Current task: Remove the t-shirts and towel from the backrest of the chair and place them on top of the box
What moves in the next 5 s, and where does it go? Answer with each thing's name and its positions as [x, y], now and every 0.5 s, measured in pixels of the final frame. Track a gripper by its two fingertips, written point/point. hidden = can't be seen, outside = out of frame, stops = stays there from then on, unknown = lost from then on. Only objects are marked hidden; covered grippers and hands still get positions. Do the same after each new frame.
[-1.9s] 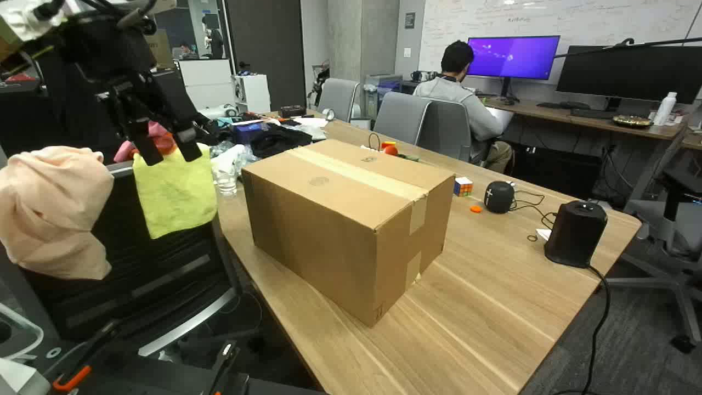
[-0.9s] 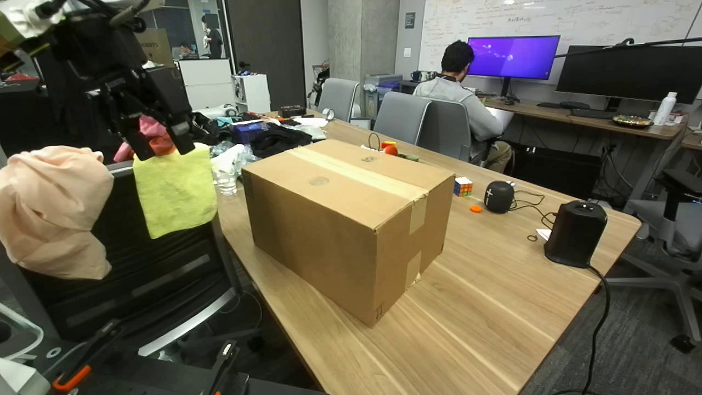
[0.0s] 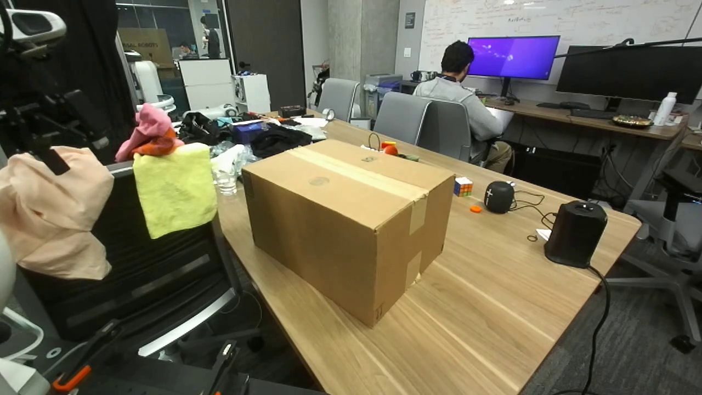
peach t-shirt: [54, 211] [54, 211] [54, 211] [54, 211] [55, 211] [55, 212] [58, 205] [70, 162] [97, 118] [170, 102] [240, 106]
gripper: [110, 161]/[67, 171] [73, 167]/[31, 173] [43, 167]/outside [41, 168]/outside [69, 168]/[31, 173] [73, 171]/[49, 176] [67, 168]/[63, 169] [79, 124]/[75, 125] [104, 63]/[101, 64] [175, 49]/[171, 52] [263, 59]/[260, 62]

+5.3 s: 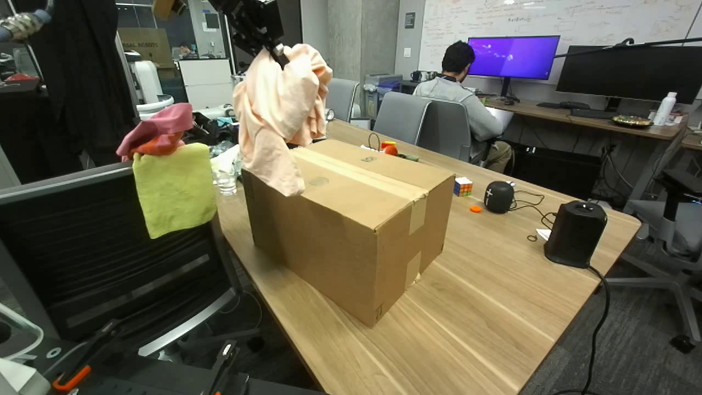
peach t-shirt: [280, 112] [315, 144] [346, 172] stops
gripper: [288, 69]/[285, 71] [304, 60]/[302, 61] [360, 24]/[348, 33] [367, 25]/[346, 46] [267, 91]/[247, 107] [216, 115]/[189, 133] [182, 121]/[146, 135] [154, 118]/[110, 127] [154, 118]/[111, 126] [145, 125]/[102, 132] [144, 124]/[102, 130]

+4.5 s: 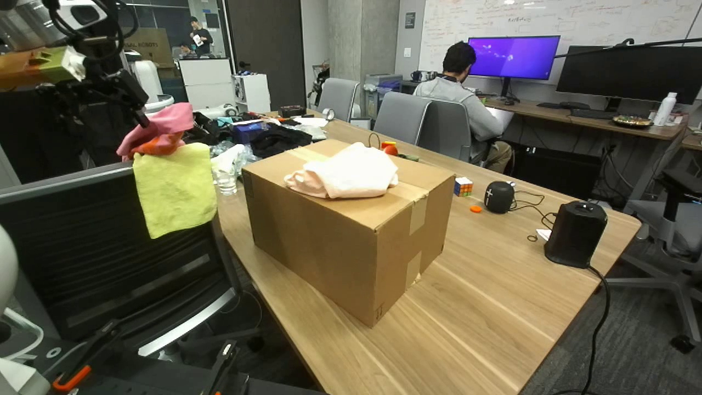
pink t-shirt with orange print: [157, 132] [157, 132] [158, 132] [159, 132] [162, 135] [165, 138] [166, 134] [168, 116] [184, 95] [205, 74] [247, 72]
gripper: [145, 125]/[101, 132] [144, 124]/[102, 130] [150, 119]/[113, 127] [154, 126]/[119, 135] [161, 134]/[140, 140] [167, 138]/[166, 138] [175, 124]/[174, 124] [181, 70]/[180, 71] [184, 21]/[183, 22] outside outside

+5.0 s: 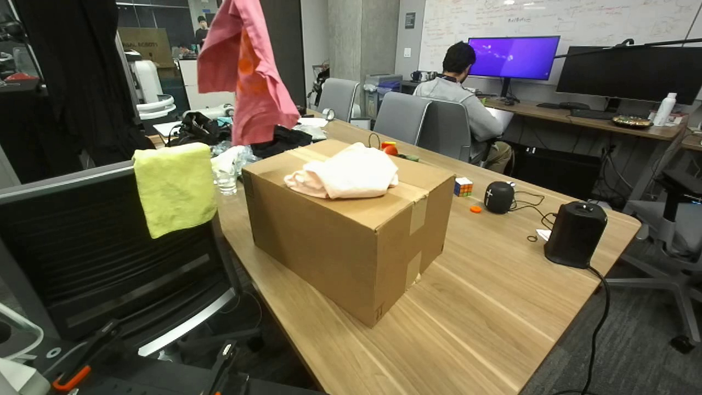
pink t-shirt with orange print: [247, 72] [274, 107] [300, 141] [318, 163] stops
gripper: outside outside [300, 1]/[284, 15] [267, 37]/[245, 58] [241, 52]/[211, 74] [214, 71]/[178, 92] [172, 95]/[131, 113] [128, 117]/[81, 132] [107, 131]/[60, 144] [89, 138]/[42, 151] [91, 139]/[48, 155]

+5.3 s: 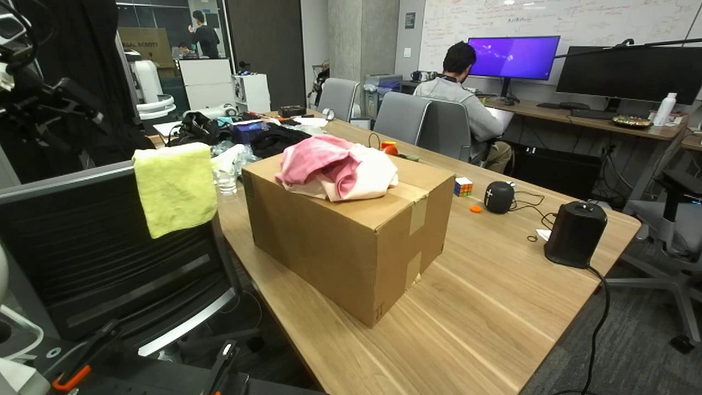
yellow towel: [175, 190] [175, 190] [175, 190] [175, 190] [178, 188] [181, 185] [184, 181] [196, 161] [215, 126] [244, 106] [285, 88]
gripper: [109, 132]/[70, 149] [149, 121]/[115, 138] [176, 129]/[144, 144] [193, 140]/[163, 153] [193, 142]/[163, 155] [187, 148]/[171, 154] [191, 147]/[188, 148] [204, 129]/[201, 129] [215, 86]/[213, 87] [246, 69]/[244, 71] [289, 51]/[287, 53]

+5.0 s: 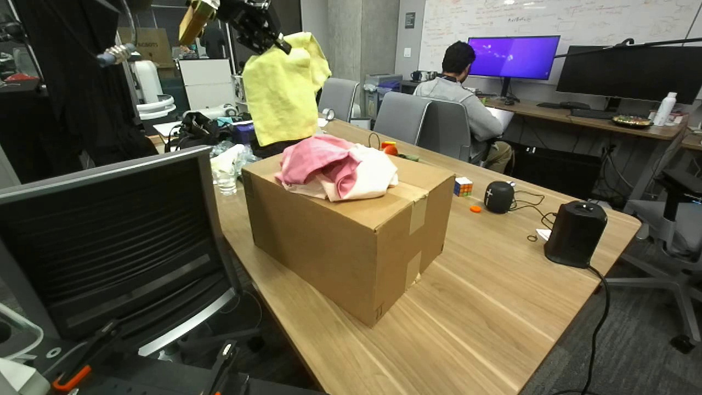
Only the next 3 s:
yellow towel: [285, 88] [299, 86] [302, 81] [314, 106] [327, 135] [330, 143] [330, 143]
gripper: [289, 51]/[287, 53] [304, 50]/[302, 53] [304, 44]/[303, 46] [328, 32]/[323, 44] [324, 24]/[312, 49] [294, 24]/[272, 48] [265, 29]/[228, 45]

